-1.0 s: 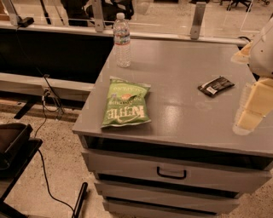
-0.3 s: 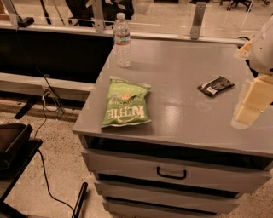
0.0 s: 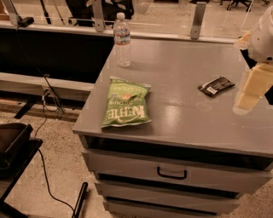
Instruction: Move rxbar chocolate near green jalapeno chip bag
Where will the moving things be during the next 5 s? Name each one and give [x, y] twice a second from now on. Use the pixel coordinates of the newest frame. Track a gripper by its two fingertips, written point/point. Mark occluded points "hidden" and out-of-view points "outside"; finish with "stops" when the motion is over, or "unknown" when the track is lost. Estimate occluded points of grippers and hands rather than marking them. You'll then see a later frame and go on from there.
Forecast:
black chocolate RXBAR: [216, 86] [216, 86] [216, 86] [216, 86] [216, 86] [216, 86] [216, 86] [215, 89] [215, 90] [208, 84] [201, 79]
robot gripper with yellow fingers: [235, 45]/[240, 112] [239, 36]/[245, 93] [239, 33]/[247, 84] [238, 44]/[249, 89] [234, 49]/[246, 94] [224, 58]/[241, 99] [216, 69]/[235, 103] [217, 80]/[230, 101] [218, 82]/[224, 94] [211, 78]/[216, 89] [204, 74]/[208, 83]

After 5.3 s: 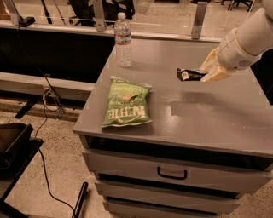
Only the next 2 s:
black chocolate RXBAR: [196, 75] [183, 86] [169, 97] [165, 105] [165, 105]
robot gripper with yellow fingers: [199, 71]/[203, 80] [186, 81]/[189, 90] [172, 91]/[175, 100] [164, 84]/[176, 112] [165, 65]/[189, 119]

